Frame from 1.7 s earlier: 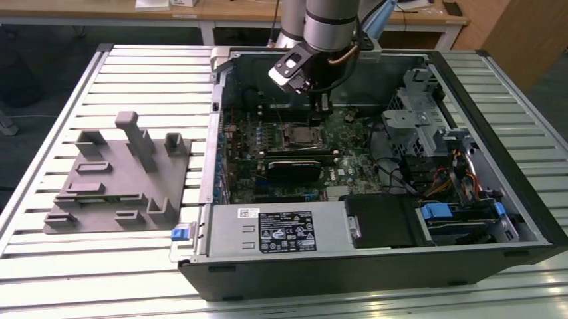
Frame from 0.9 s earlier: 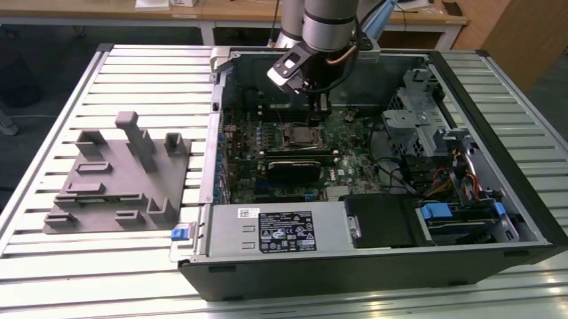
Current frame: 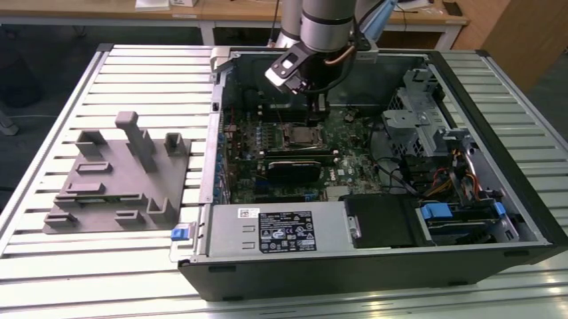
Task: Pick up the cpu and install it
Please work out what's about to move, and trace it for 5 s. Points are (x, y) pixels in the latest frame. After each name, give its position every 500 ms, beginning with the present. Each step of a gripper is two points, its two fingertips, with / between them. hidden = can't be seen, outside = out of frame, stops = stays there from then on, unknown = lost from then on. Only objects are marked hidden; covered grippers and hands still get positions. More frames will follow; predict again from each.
gripper: (311, 130)/(311, 130) (310, 130)/(310, 130) (308, 131)/(308, 131) (307, 132)/(307, 131) (307, 132)/(307, 132) (306, 133)/(306, 133) (304, 134)/(304, 133) (303, 134)/(303, 134) (301, 135)/(301, 135) (297, 136)/(297, 136) (294, 138)/(294, 138)

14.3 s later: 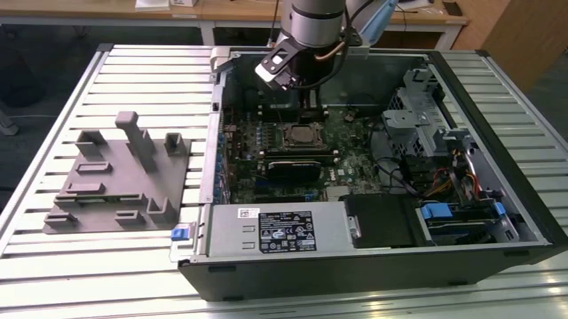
gripper: (304, 127)/(304, 127) (304, 126)/(304, 125) (304, 124)/(304, 124) (305, 121)/(305, 121) (305, 119)/(305, 119) (305, 117)/(305, 117) (306, 115)/(306, 114) (306, 113)/(306, 113) (306, 111)/(306, 111) (306, 108)/(306, 108) (307, 106)/(307, 106)

